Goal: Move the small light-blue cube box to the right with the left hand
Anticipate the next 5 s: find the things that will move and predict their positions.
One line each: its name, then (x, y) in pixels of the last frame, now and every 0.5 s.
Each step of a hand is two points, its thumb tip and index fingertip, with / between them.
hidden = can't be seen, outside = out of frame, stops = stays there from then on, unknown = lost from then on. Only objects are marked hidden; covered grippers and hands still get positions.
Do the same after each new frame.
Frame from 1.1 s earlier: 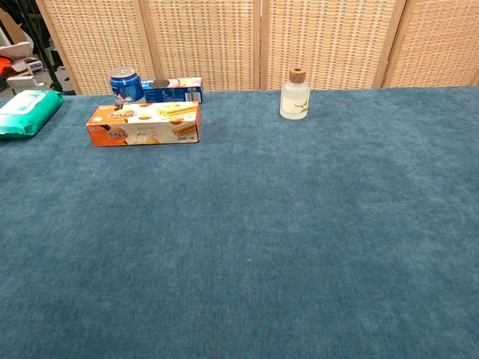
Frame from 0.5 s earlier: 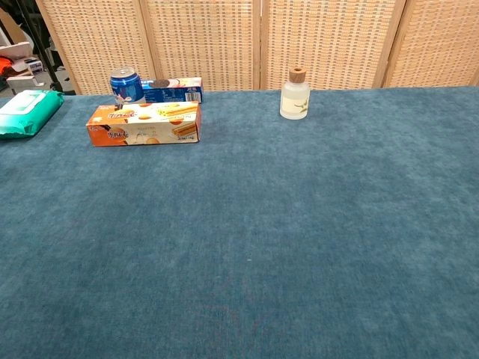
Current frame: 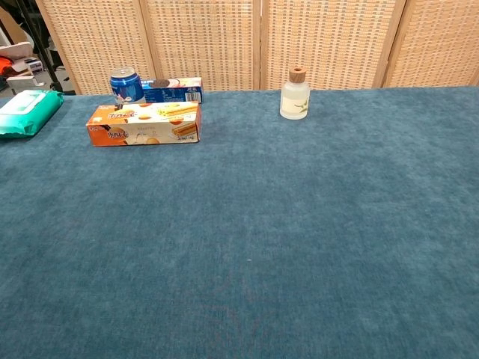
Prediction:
small light-blue cube box: hidden hidden hidden (8, 128) (42, 155) (40, 197) (35, 211) (35, 211) (31, 208) (21, 206) (22, 218)
left robot hand: outside outside outside outside (44, 171)/(70, 133) (45, 213)/(74, 162) (24, 221)/(64, 150) (7, 216)/(44, 155) (12, 217)/(40, 171) (0, 214)/(31, 170) (0, 221)/(35, 179)

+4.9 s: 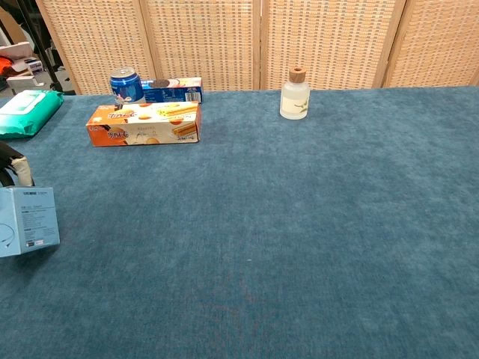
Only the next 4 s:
small light-blue cube box: (17, 221) (41, 204) (41, 204) (42, 203) (40, 194) (17, 221) (15, 225) (20, 205) (24, 206)
left robot hand: (0, 230)/(31, 192) (0, 184)/(54, 127) (4, 207)/(39, 143) (23, 217)/(61, 150) (22, 203)/(51, 160) (0, 229)/(35, 188) (0, 224)/(37, 187) (0, 185)/(47, 128) outside

